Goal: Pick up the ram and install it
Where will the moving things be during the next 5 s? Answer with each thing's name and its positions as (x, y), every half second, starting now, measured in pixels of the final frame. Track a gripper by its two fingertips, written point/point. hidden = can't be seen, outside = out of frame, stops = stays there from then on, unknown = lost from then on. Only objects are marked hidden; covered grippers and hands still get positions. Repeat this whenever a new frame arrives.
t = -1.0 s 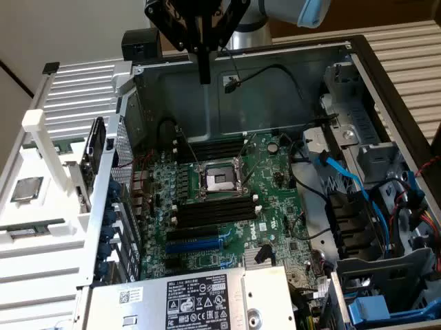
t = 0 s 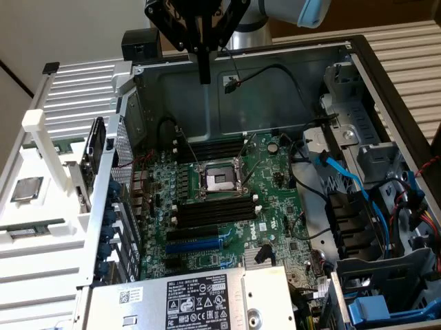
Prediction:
black two-finger gripper: (205, 84)/(205, 82) (193, 85)/(194, 83) (182, 87)/(182, 84) (170, 88)/(170, 86) (158, 89)/(158, 87) (139, 92)/(140, 89) (116, 94)/(118, 91) (94, 97)/(95, 93) (71, 99)/(72, 96) (48, 102)/(50, 98) (28, 104)/(30, 100)

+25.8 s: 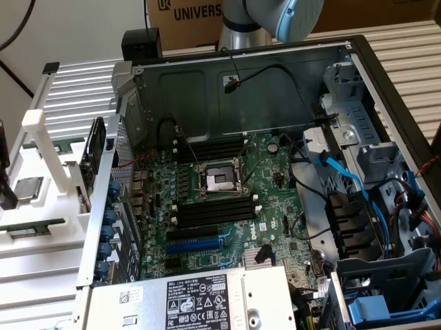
black two-finger gripper: (9, 208)/(12, 204) (12, 213)/(15, 208) (15, 217)/(18, 212) (15, 218)/(18, 212) (15, 219)/(18, 211) (14, 223)/(19, 208) (15, 223)/(20, 208) (15, 223)/(21, 208) (16, 223)/(22, 208) (18, 224)/(24, 208) (21, 226)/(26, 209)

